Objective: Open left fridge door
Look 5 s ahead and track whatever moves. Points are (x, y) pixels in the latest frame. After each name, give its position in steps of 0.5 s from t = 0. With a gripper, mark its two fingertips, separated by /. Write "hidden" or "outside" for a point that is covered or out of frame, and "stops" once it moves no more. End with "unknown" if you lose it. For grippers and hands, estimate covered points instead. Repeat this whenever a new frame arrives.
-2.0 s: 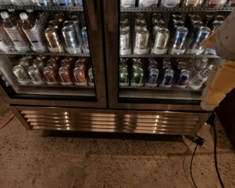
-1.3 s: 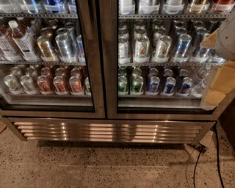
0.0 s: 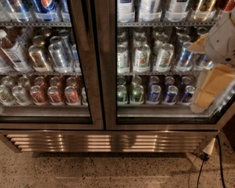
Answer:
robot gripper: (188, 49)/(196, 111) (165, 56)/(179, 115) (142, 62)/(166, 123) (141, 62)/(166, 123) (139, 66)/(167, 123) (137, 69)/(168, 122) (136, 67)/(163, 120) (134, 66)/(158, 124) (133, 65)/(153, 127) (130, 68)/(152, 127) (130, 69)/(151, 128)

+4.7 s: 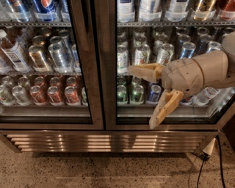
steel-framed glass fridge door: (49, 65) (49, 65) (49, 65) (49, 65) (49, 65) (49, 65) (49, 65) (56, 65) (67, 65) (72, 65) (72, 65)
robot gripper: (129, 69)/(152, 127) (131, 69)/(151, 129) (135, 69)/(149, 129) (138, 69)/(148, 130) (134, 55)/(147, 127) (130, 42)/(146, 124) (131, 47)/(145, 124) (132, 53)/(145, 124) (131, 53)/(144, 123) (132, 51)/(142, 120) (133, 47)/(136, 109)

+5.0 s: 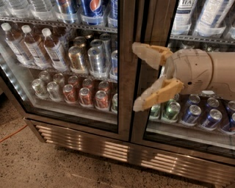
steel-framed glass fridge door: (72, 65) (81, 65) (90, 64) (88, 65) (87, 65) (87, 65) (84, 64) (89, 64) (94, 65) (80, 66) (77, 68)
robot gripper: (133, 47)/(136, 109) (139, 42)/(130, 93) (145, 37)/(124, 78) (142, 38)/(123, 81) (141, 39)/(120, 72) (138, 39)/(120, 59) (130, 40)/(126, 50) (126, 48)/(122, 55) (122, 55)/(118, 59) (119, 57)/(117, 59) (120, 54)/(118, 56)

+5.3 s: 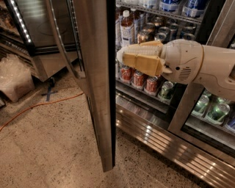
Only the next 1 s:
steel-framed glass fridge door: (91, 70) (82, 63) (48, 51)

